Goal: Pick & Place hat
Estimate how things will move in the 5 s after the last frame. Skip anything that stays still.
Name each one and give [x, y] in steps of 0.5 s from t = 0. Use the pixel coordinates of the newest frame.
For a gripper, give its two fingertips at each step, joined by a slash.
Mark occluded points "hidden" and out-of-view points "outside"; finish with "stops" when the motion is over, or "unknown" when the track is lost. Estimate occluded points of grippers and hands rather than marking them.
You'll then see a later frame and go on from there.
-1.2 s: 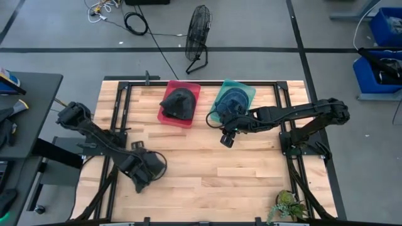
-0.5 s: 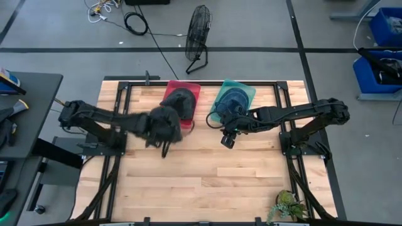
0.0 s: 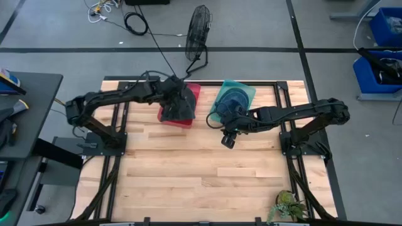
robot's left gripper: [184, 101]/[183, 102] [186, 102]/[186, 103] [183, 99]/[183, 103] [179, 95]/[179, 101] [151, 95]/[153, 102] [152, 107]/[154, 114] stops
robot's right gripper: [222, 130]/[224, 125] [222, 130]/[225, 124] [222, 130]/[225, 124] [225, 131]/[228, 125] [247, 124]/[249, 118] [242, 130]/[242, 124] [246, 132]/[246, 127] [250, 133]/[250, 127] [249, 136]/[248, 130] stops

